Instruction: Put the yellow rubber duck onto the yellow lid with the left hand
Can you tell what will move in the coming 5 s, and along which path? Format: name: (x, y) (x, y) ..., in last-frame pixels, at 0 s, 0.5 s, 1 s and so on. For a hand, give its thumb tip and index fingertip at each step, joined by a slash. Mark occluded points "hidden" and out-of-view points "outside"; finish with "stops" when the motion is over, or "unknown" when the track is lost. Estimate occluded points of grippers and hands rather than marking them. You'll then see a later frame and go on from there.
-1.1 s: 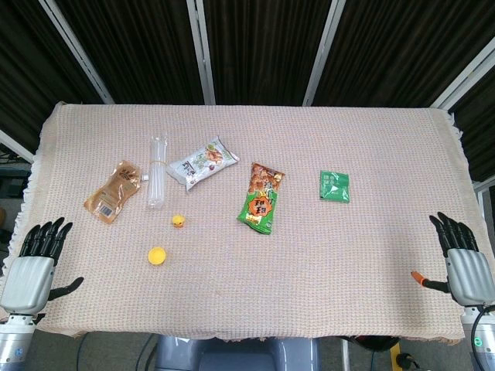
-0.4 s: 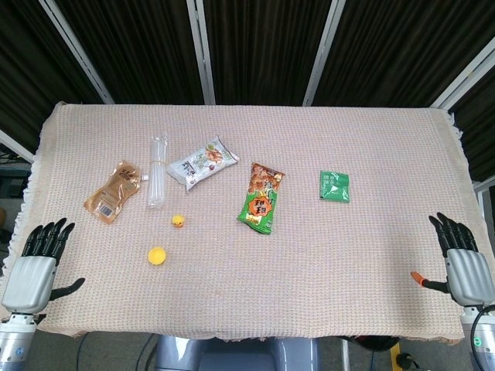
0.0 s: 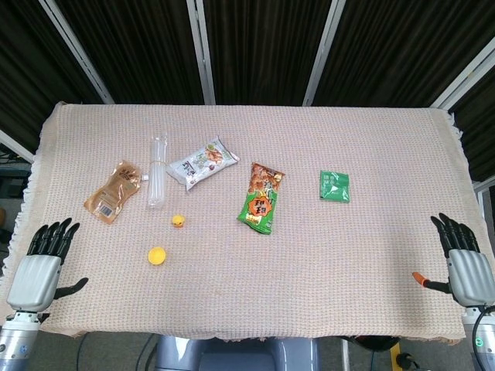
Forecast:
yellow rubber duck: (178, 221) (178, 221) (178, 221) (178, 221) (178, 221) (179, 221) (178, 223) (168, 236) (155, 252) stops
left robot hand: (87, 279)/(78, 224) (110, 255)/(110, 213) (162, 231)/(165, 203) (169, 230)/(173, 207) (173, 230)/(177, 210) (176, 228)/(178, 212) (175, 229)/(176, 215) (163, 242)/(166, 228) (150, 258)/(154, 245) stops

